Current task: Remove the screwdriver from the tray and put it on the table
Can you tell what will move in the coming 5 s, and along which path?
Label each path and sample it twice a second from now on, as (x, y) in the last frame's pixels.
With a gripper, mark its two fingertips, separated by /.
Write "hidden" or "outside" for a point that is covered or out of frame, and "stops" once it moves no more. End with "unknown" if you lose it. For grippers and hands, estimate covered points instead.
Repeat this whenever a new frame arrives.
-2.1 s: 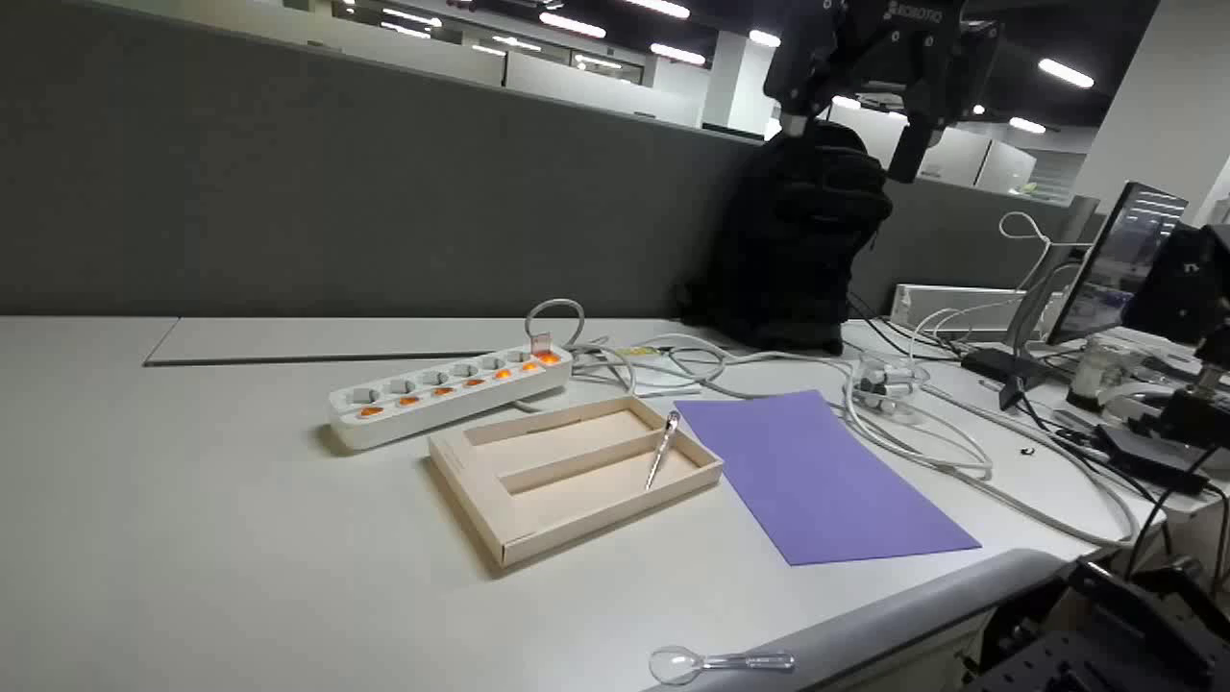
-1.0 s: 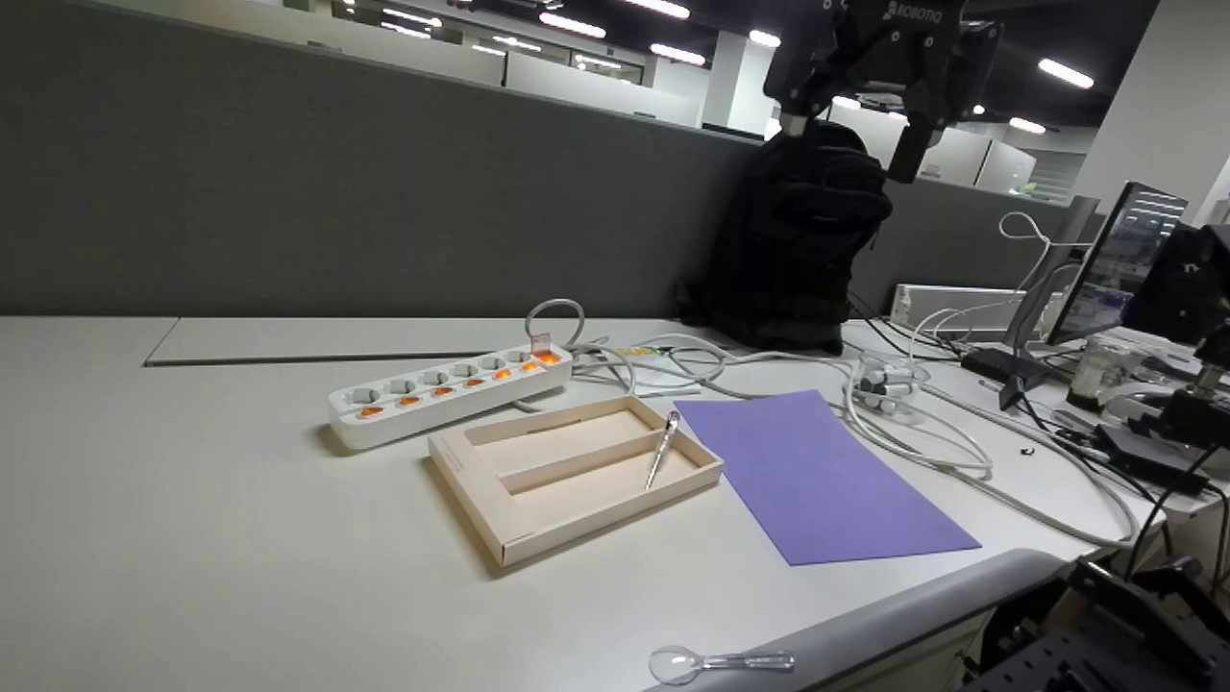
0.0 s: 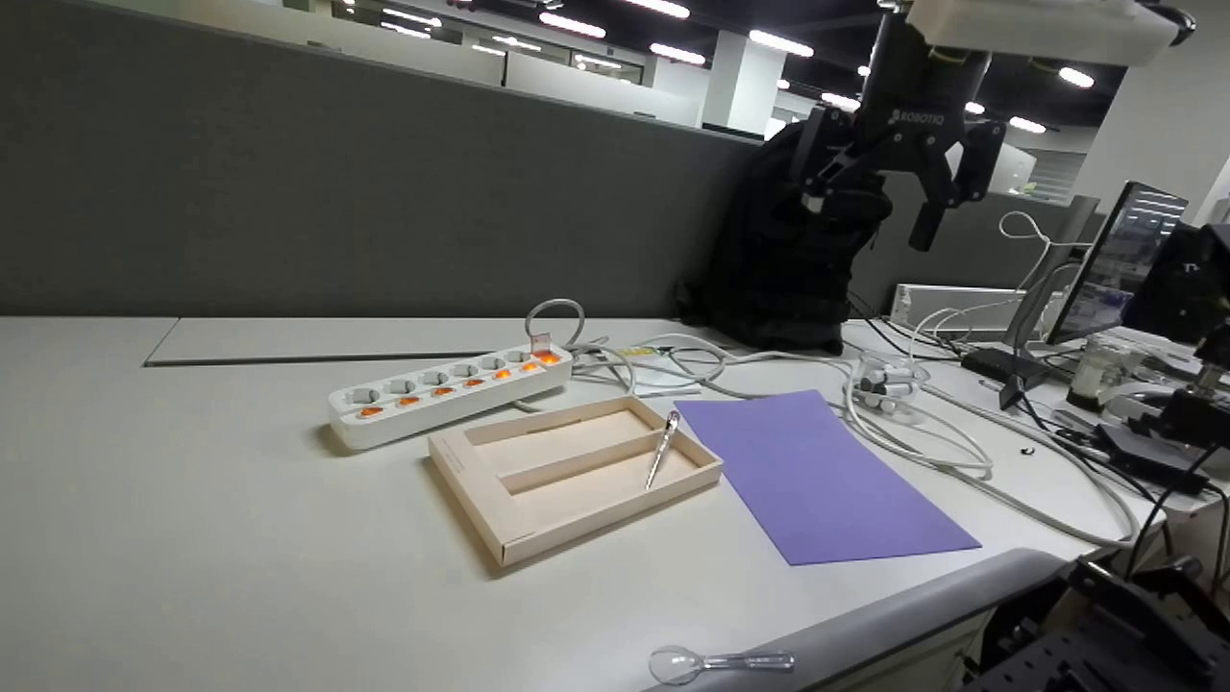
gripper: (912, 243)/(818, 237) (885, 283)/(796, 277) (820, 315)/(738, 311) (787, 341)/(708, 338) (787, 344)/(708, 341) (766, 379)/(690, 376) (752, 383)/(680, 381) (717, 393)/(648, 393) (691, 416)/(628, 414) (684, 424)/(654, 422) (689, 421)/(677, 419)

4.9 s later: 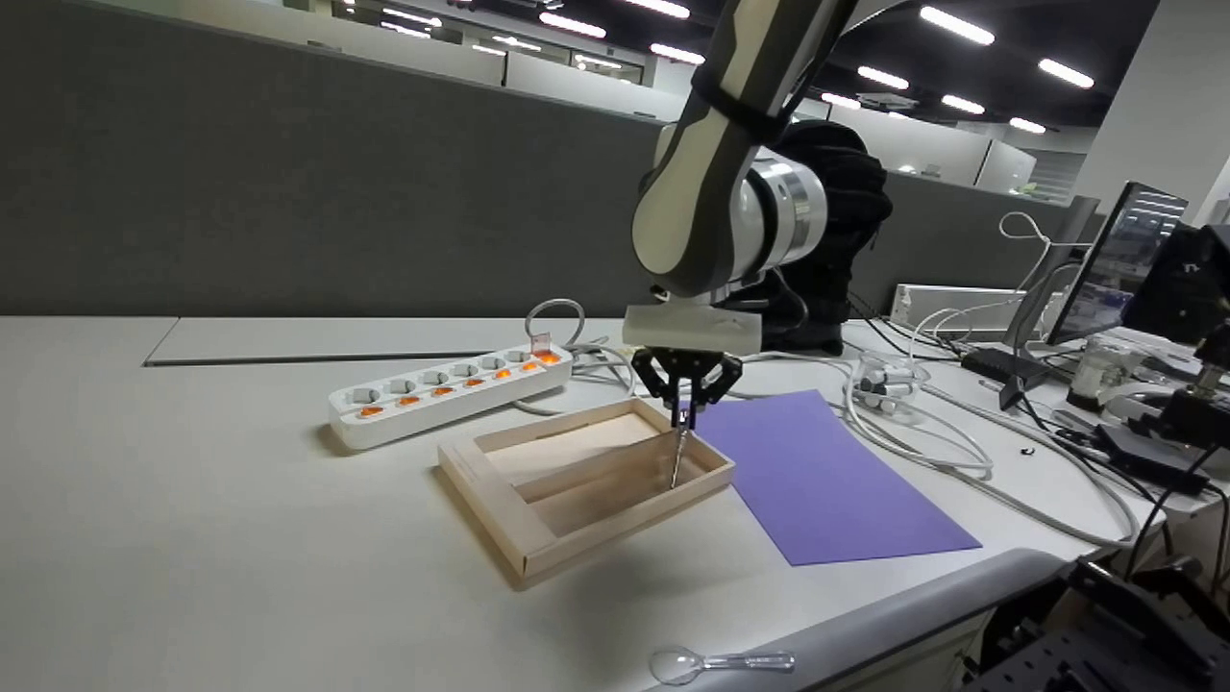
clear-handled screwdriver: (680, 446) (711, 397) (769, 380) (789, 407) (784, 422) (782, 431) (781, 442) (789, 455) (793, 461) (788, 460) (783, 459)
gripper: (689, 424)/(676, 423) (710, 374)/(697, 371) (798, 356)/(785, 352) (816, 398)/(805, 391) (817, 411)/(805, 403) (809, 423)/(797, 415) (808, 434)/(797, 428) (815, 445)/(803, 439) (813, 449)/(801, 443) (802, 449)/(790, 445) (804, 453)/(784, 445)

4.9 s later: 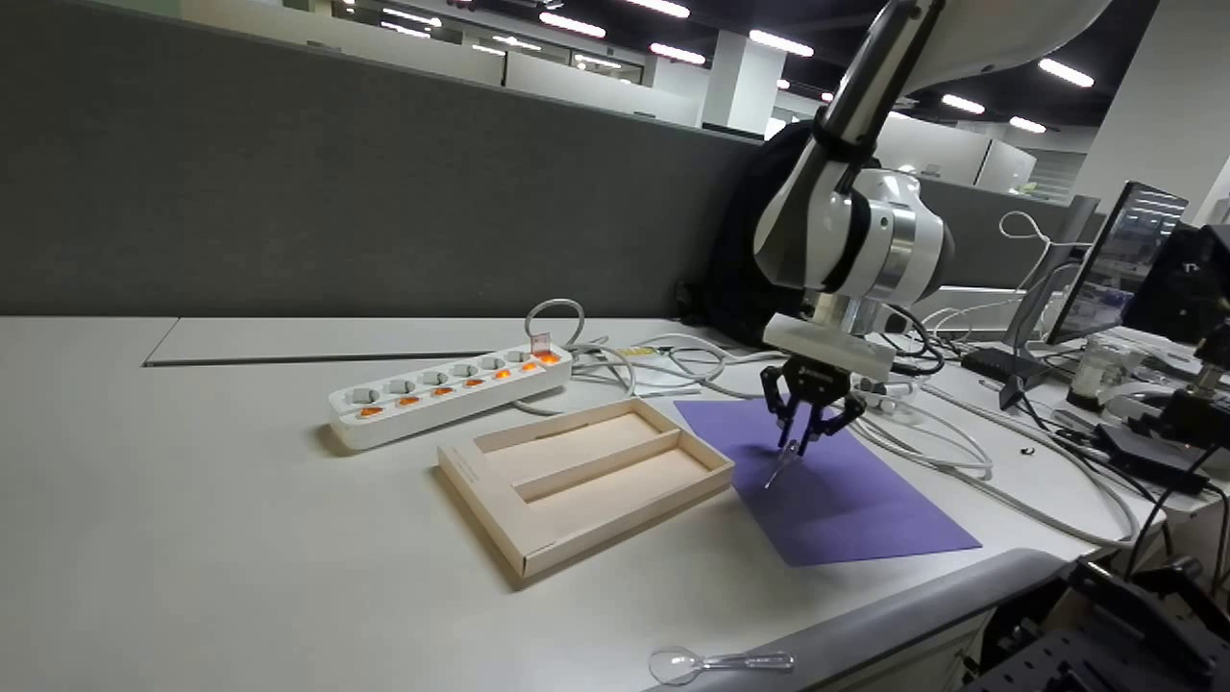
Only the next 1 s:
gripper: (801, 452)/(786, 445) (819, 457)/(770, 437) (822, 434)/(760, 410)

